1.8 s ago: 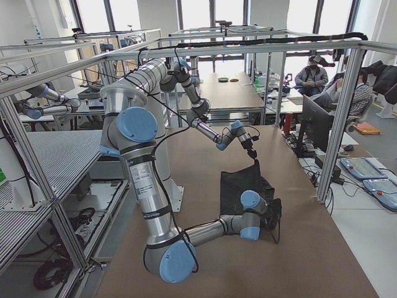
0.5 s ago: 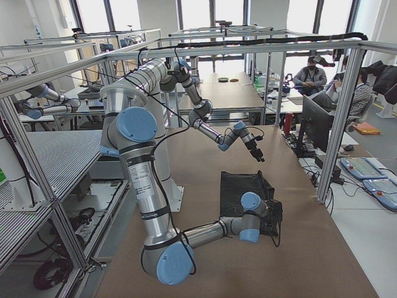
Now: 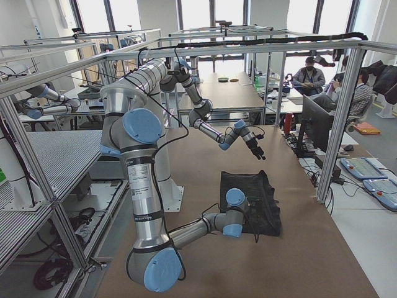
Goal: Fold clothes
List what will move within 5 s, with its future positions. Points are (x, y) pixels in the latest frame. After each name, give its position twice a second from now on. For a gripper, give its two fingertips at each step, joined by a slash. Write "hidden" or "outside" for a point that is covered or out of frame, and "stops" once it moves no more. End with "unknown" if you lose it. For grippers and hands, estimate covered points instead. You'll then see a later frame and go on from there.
black garment: (249, 204) (249, 204) (249, 204) (249, 204) (249, 204) (242, 206) (232, 206) (221, 206) stops
left gripper: (253, 223)/(255, 219) (242, 230)/(244, 225) (233, 231)/(235, 226) (229, 231)/(230, 228) (226, 230)/(227, 228) (217, 226)/(218, 224) (206, 221)/(207, 219) (193, 216)/(194, 214) (200, 216)/(202, 213) (209, 216)/(212, 212) (225, 216)/(228, 212)
right gripper: (259, 160)/(265, 159) (261, 160)/(266, 158) (261, 159)/(267, 158) (261, 159)/(267, 158) (261, 159)/(267, 158) (261, 159)/(267, 158) (261, 159)/(267, 158) (262, 158)/(267, 158) (261, 159)/(266, 158) (253, 161)/(258, 160) (237, 163)/(242, 163)

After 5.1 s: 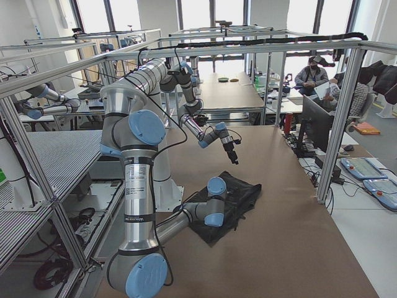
black garment: (219, 206) (219, 206) (219, 206) (219, 206) (219, 206) (219, 206) (222, 203) (228, 201) (236, 201) (240, 201) (241, 202)
right gripper: (233, 164)/(238, 164) (229, 167)/(234, 166) (225, 170)/(229, 168) (223, 171)/(226, 169) (223, 171)/(226, 169) (223, 170)/(226, 169) (230, 169)/(232, 168) (243, 169)/(245, 168) (259, 172)/(261, 172) (266, 175)/(268, 174) (271, 175)/(273, 174)

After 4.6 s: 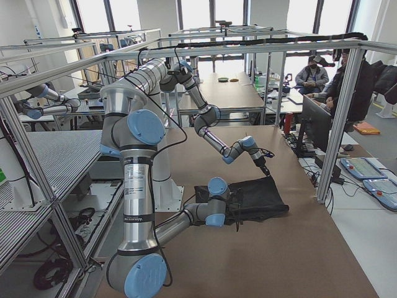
left gripper: (231, 216)/(234, 212) (235, 210)/(238, 207) (239, 205)/(242, 201) (254, 202)/(257, 199) (267, 202)/(271, 200) (270, 205)/(274, 202) (273, 207)/(277, 204) (274, 207)/(277, 205) stops
right gripper: (268, 176)/(270, 174) (273, 174)/(275, 173) (277, 173)/(280, 172) (272, 167)/(275, 166) (266, 162)/(269, 162) stops

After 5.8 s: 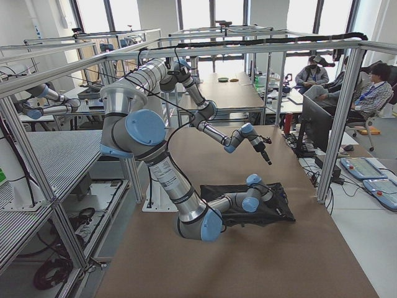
left gripper: (281, 216)/(283, 215) (281, 217)/(284, 215) (280, 218)/(284, 215) (270, 221)/(273, 218) (268, 225)/(272, 223) (267, 229)/(271, 227) (266, 233)/(270, 231) (263, 229)/(266, 227) (259, 225)/(263, 222) (256, 221)/(259, 218) (250, 230)/(253, 228)

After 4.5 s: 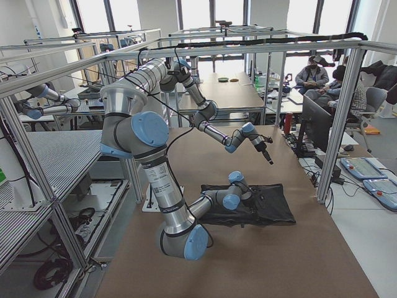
left gripper: (256, 220)/(259, 218) (249, 230)/(253, 228) (243, 227)/(247, 224) (238, 212)/(241, 210) (233, 215)/(237, 213) (229, 220)/(233, 218) (226, 223)/(230, 220) (223, 220)/(227, 217) (214, 220)/(218, 218) (206, 221)/(209, 218) (200, 221)/(203, 219)

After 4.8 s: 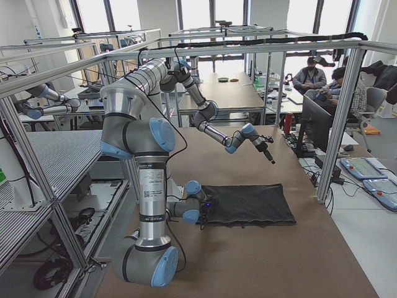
left gripper: (201, 221)/(204, 219) (199, 221)/(201, 219) (199, 219)/(200, 218) (200, 217)/(201, 216) (202, 216)/(203, 215) (203, 215)/(204, 214) stops
right gripper: (273, 165)/(275, 163) (273, 165)/(275, 163) (273, 165)/(275, 163) (271, 165)/(274, 163) (269, 165)/(272, 164) (267, 166)/(269, 165) (237, 172)/(241, 170) (215, 177)/(220, 175) (210, 180)/(214, 178) (206, 182)/(210, 180) (205, 182)/(208, 180)

